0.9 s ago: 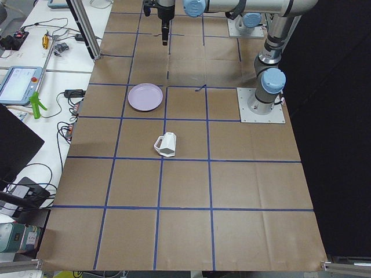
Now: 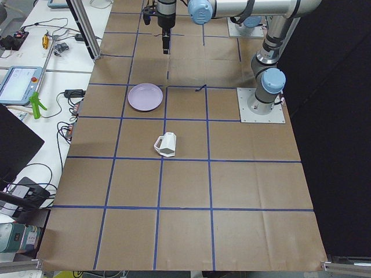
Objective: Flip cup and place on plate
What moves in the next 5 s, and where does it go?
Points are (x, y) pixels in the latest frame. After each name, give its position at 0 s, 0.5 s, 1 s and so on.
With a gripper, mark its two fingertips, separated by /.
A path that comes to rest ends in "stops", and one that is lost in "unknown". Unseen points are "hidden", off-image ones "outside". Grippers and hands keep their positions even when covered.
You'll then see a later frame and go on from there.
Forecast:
white faceted cup: (166, 144) (166, 144) (166, 144) (166, 144) (166, 144) (166, 144) (166, 144) hidden hidden hidden (149, 91)
robot gripper: (166, 54)/(166, 49) (167, 86)/(168, 81) (169, 118)/(170, 112) (167, 150)/(168, 144) (166, 173)/(167, 166) (167, 161)/(168, 153) (168, 148)/(168, 139) (165, 137)/(166, 129) (162, 125)/(162, 120) (158, 113)/(158, 111) (148, 96)/(148, 93)

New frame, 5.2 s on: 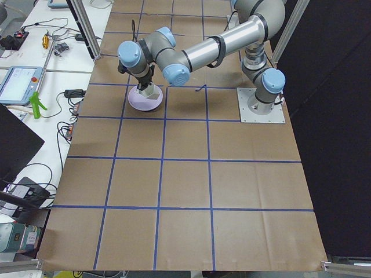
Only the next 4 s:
robot gripper: (144, 90)/(145, 87) (147, 84)/(147, 82) (148, 82)/(148, 80) (148, 84)/(148, 82) (148, 72)/(148, 69) (148, 61)/(148, 57) (153, 52)/(154, 48) (165, 46)/(165, 42) (175, 41)/(175, 37)

